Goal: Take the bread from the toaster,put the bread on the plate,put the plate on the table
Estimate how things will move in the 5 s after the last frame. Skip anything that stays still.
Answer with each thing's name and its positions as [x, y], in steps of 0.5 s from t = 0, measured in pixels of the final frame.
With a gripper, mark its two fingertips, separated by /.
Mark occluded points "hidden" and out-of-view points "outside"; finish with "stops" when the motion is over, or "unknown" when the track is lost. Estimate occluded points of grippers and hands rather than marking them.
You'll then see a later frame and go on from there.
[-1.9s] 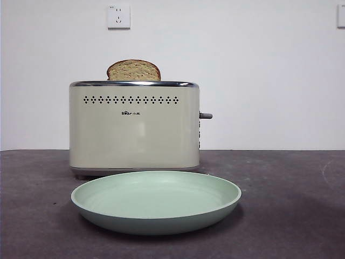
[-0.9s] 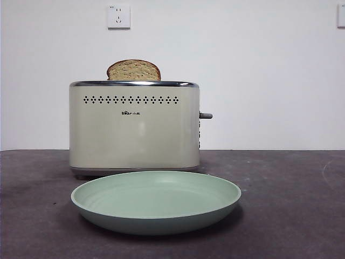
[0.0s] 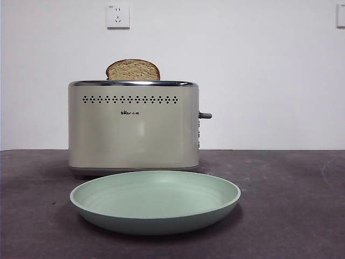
square slice of bread: [134, 91] [134, 91] [134, 91] [133, 84] [133, 76] [131, 0] hidden [42, 2] [17, 0] [64, 14] [142, 36]
pale green plate: [156, 202] [156, 202] [156, 202] [156, 202] [156, 202] [156, 202] [156, 202] [156, 202] [153, 205] [152, 169] [159, 109]
left gripper: outside outside [132, 46]/[121, 48] [133, 51]/[125, 52] [133, 58]/[129, 56] outside outside outside outside outside outside
right gripper: outside outside outside outside outside [271, 13]/[282, 20] [245, 94]/[263, 107] [225, 173]/[249, 183] [216, 192]/[229, 196] [215, 158]/[219, 158] [223, 102]/[228, 103]

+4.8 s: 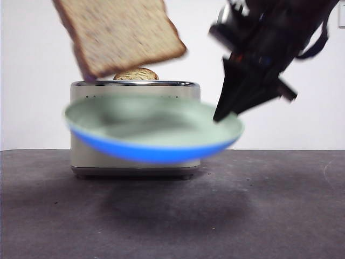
square slice of bread: [119, 28] [182, 49] [190, 80] [209, 94] [220, 134] [207, 174] [192, 196] [189, 200] stops
pale green plate: [154, 127] [168, 80] [182, 94] [206, 97] [217, 137] [204, 177] [187, 200] [184, 205] stops
left gripper: outside [160, 13]/[147, 25] [171, 56]/[144, 71] [153, 4]/[124, 0] outside outside outside outside outside outside outside
right gripper: [216, 121]/[220, 121] [236, 71]/[241, 72] [244, 77]/[249, 78] [261, 88]/[266, 89] [270, 126]/[274, 127] [256, 166]/[262, 167] [243, 186]/[252, 187] [236, 177]/[262, 185] [231, 37]/[255, 53] outside outside

